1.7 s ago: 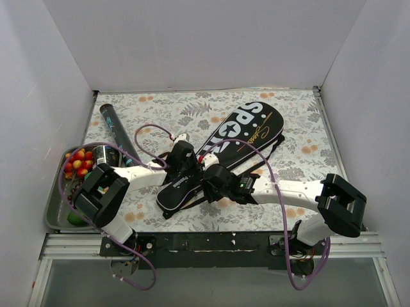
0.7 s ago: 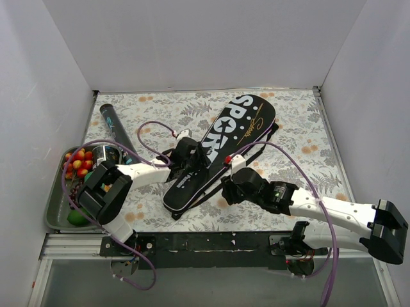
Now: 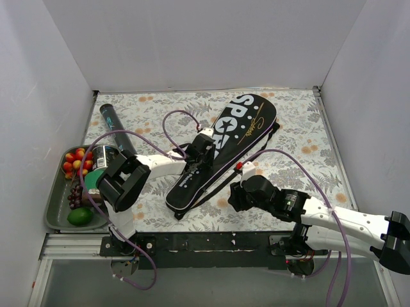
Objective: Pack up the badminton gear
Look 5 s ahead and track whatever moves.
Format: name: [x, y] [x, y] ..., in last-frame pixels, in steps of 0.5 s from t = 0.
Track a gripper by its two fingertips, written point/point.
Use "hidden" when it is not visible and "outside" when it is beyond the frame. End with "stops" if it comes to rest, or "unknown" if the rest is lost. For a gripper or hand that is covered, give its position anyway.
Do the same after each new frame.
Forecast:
black badminton racket bag: [227, 147] [226, 148] [224, 149] [221, 152] [221, 152] [222, 152] [222, 152] [222, 153] [222, 153] [222, 153] [225, 155]
robot's left gripper: [203, 163]/[212, 164] [211, 164]/[213, 164] [204, 172]/[205, 171] [204, 172]/[215, 168] [204, 171]/[216, 169] [204, 171]/[216, 169] [200, 174]/[211, 172] stops
robot's right gripper: [228, 200]/[236, 196] [228, 202]/[236, 197] [228, 205]/[236, 200] [226, 209]/[234, 202] [217, 207]/[223, 198] [210, 205]/[215, 197] [208, 205]/[214, 197] [212, 207]/[217, 199] [210, 206]/[213, 201] [211, 204]/[211, 204] [209, 207]/[209, 207]

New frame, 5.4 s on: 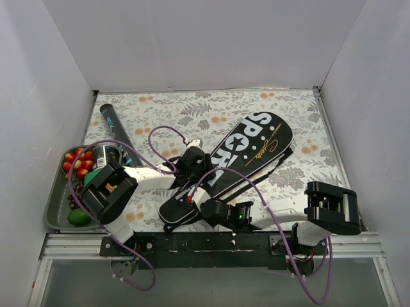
black badminton racket bag: [234, 162] [235, 162] [234, 158] [234, 158] [234, 158] [234, 158] [234, 158] [234, 158] [235, 157] [241, 157] [248, 157]
robot's left gripper: [203, 177]/[214, 175] [203, 175]/[218, 177] [202, 169]/[218, 174] [195, 169]/[211, 173] [189, 158]/[206, 161] [181, 162]/[199, 164] [169, 160]/[188, 160] [166, 157]/[186, 156] [166, 157]/[186, 156] [179, 160]/[198, 162] [209, 162]/[228, 170]
robot's right gripper: [202, 213]/[202, 213] [199, 224]/[199, 224] [206, 222]/[208, 220] [194, 210]/[199, 206] [199, 205]/[205, 203] [191, 203]/[197, 202] [193, 204]/[199, 202] [196, 204]/[201, 203] [200, 202]/[200, 202] [210, 203]/[210, 203] [229, 208]/[229, 208]

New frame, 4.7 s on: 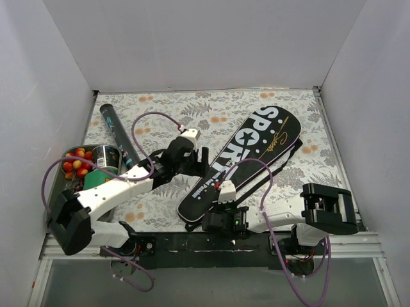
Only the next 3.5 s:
black badminton racket bag: [247, 157] [249, 157] [252, 158] [253, 158] [254, 159] [253, 158] [249, 156] [229, 152]
robot's left gripper: [191, 164]/[209, 168] [223, 162]/[241, 172] [234, 164]/[246, 173] [243, 167]/[244, 168] [243, 166]/[244, 168] [242, 167]/[244, 168] [236, 164]/[238, 165] [206, 154]/[225, 163]
robot's right gripper: [222, 206]/[222, 206] [231, 210]/[231, 210] [231, 210]/[231, 210] [227, 214]/[227, 214] [208, 230]/[208, 230] [200, 228]/[200, 228] [209, 227]/[226, 218] [231, 201]/[253, 195]

